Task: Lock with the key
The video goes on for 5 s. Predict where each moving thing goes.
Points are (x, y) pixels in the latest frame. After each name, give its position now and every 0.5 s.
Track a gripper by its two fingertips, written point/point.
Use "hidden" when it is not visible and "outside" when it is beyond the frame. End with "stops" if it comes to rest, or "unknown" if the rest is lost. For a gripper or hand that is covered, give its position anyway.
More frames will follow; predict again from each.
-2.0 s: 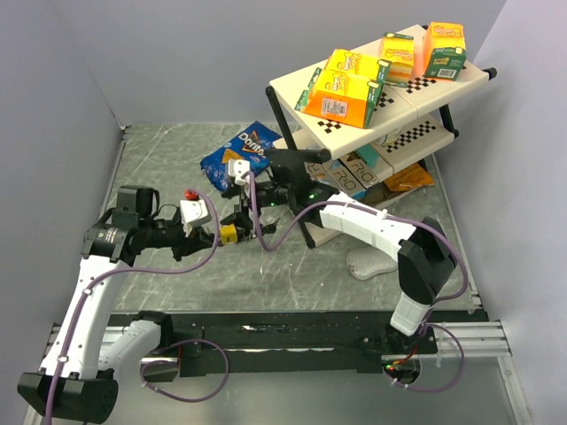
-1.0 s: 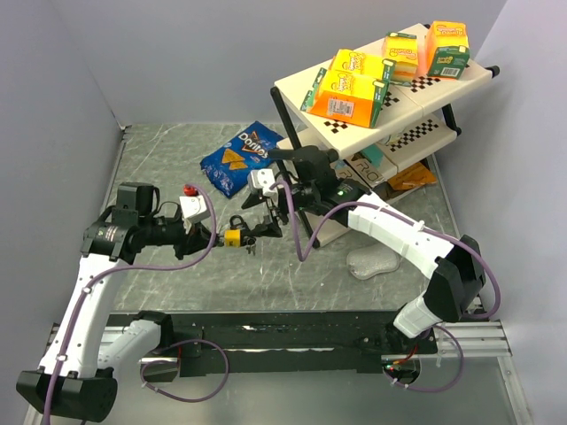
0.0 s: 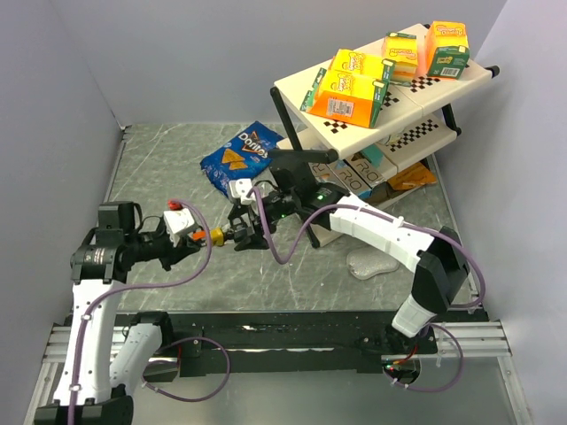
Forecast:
robot's left gripper: (198, 245)/(199, 247) (195, 242)/(196, 244) (197, 240)/(198, 242) (198, 240)/(198, 242) (200, 238)/(200, 239) (212, 237)/(213, 238) (216, 237)/(217, 238) (218, 238)/(219, 240) (209, 236)/(209, 238) stops
robot's right gripper: (235, 249)/(228, 220) (220, 245)/(212, 215) (218, 245)/(211, 225) (216, 240)/(212, 229) (214, 238)/(211, 228) (220, 238)/(217, 228) (221, 238)/(220, 228) (223, 239)/(221, 229) (229, 247)/(221, 224) (236, 243)/(230, 226) (230, 239)/(226, 228)

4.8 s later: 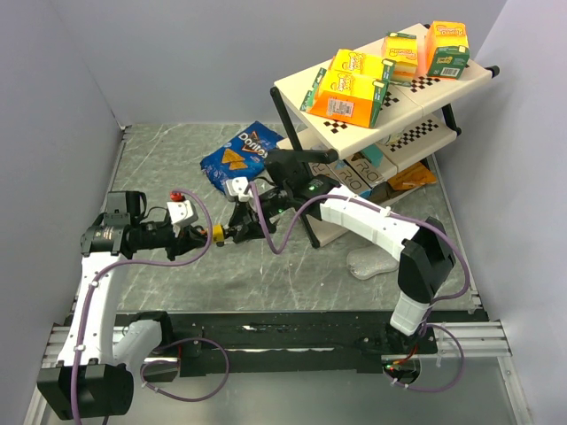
yellow padlock: (215, 234) (216, 235) (211, 238) (200, 224) (157, 186) (140, 177) (142, 184) (152, 189) (174, 197) (216, 222) (240, 239)
small silver keys: (230, 232) hidden hidden hidden (191, 227) (177, 237) (174, 243) (172, 250) stops
robot's left gripper: (206, 239)/(207, 241) (206, 241)/(207, 242) (203, 244)/(204, 246) (197, 243)/(198, 244) (157, 194)/(158, 194) (140, 189)/(142, 189) (142, 197)/(144, 197) (149, 201)/(151, 201) (166, 204)/(167, 205) (209, 227)/(209, 229) (235, 248)/(235, 250)
robot's right gripper: (234, 241)/(229, 227) (228, 233)/(227, 232) (233, 230)/(233, 230) (243, 224)/(243, 224) (202, 210)/(202, 210) (170, 234)/(170, 234) (165, 237)/(166, 237) (169, 247)/(177, 230) (210, 222)/(211, 192) (260, 242)/(254, 208) (281, 251)/(273, 218)

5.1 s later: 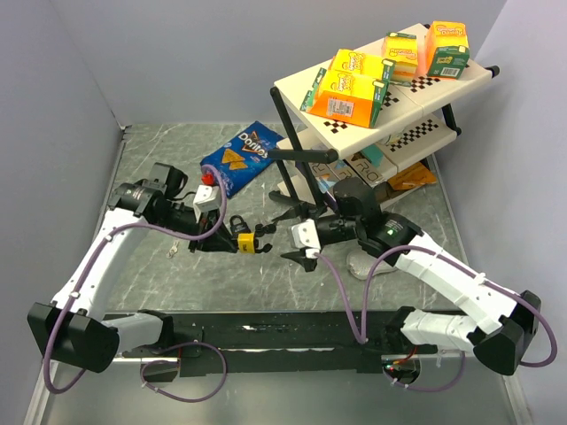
yellow padlock: (245, 243) (257, 251) (261, 253) (265, 256) (267, 257) (266, 259) (262, 262) (251, 251) (248, 240) (246, 238) (238, 225)
robot's left gripper: (238, 248)/(238, 250) (251, 255)/(250, 257) (254, 257)/(254, 258) (258, 260)/(257, 262) (259, 259)/(259, 261) (260, 262)/(259, 264) (256, 266)/(255, 268) (240, 253)/(240, 255) (238, 242)/(238, 244) (237, 242)/(237, 244) (226, 218)/(233, 241)
robot's right gripper: (281, 255)/(272, 222) (278, 260)/(268, 232) (281, 262)/(271, 239) (283, 263)/(273, 243) (281, 263)/(272, 244) (279, 265)/(271, 251) (274, 271)/(265, 254) (285, 262)/(275, 229) (261, 255)/(257, 227) (251, 246)/(249, 234) (245, 242)/(244, 231)

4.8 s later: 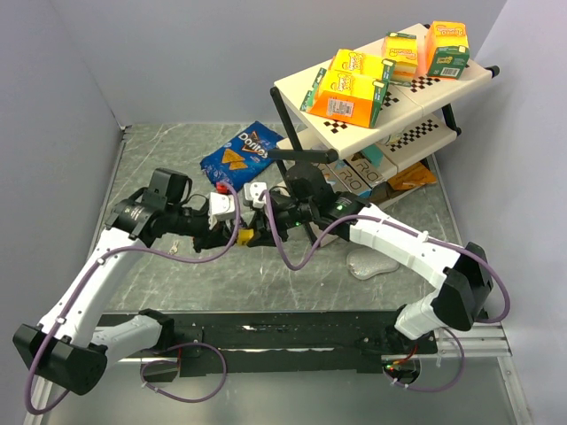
yellow padlock: (244, 236) (229, 205) (217, 185) (210, 184) (203, 183) (191, 188) (161, 218) (155, 235) (151, 248) stops
robot's left gripper: (234, 240)/(235, 243) (190, 196)/(212, 207) (189, 192)/(200, 177) (192, 193)/(199, 177) (195, 190)/(200, 180) (184, 186)/(190, 177) (157, 218)/(170, 215) (147, 248)/(160, 247) (145, 249)/(158, 249) (136, 236)/(165, 235) (150, 176)/(181, 179)
robot's right gripper: (247, 244)/(246, 233) (237, 222)/(239, 211) (213, 189)/(220, 181) (206, 193)/(214, 185) (194, 190)/(201, 183) (187, 199)/(205, 180) (206, 224)/(221, 198) (223, 225)/(238, 199) (231, 224)/(246, 198) (231, 223)/(246, 195) (238, 233)/(247, 199)

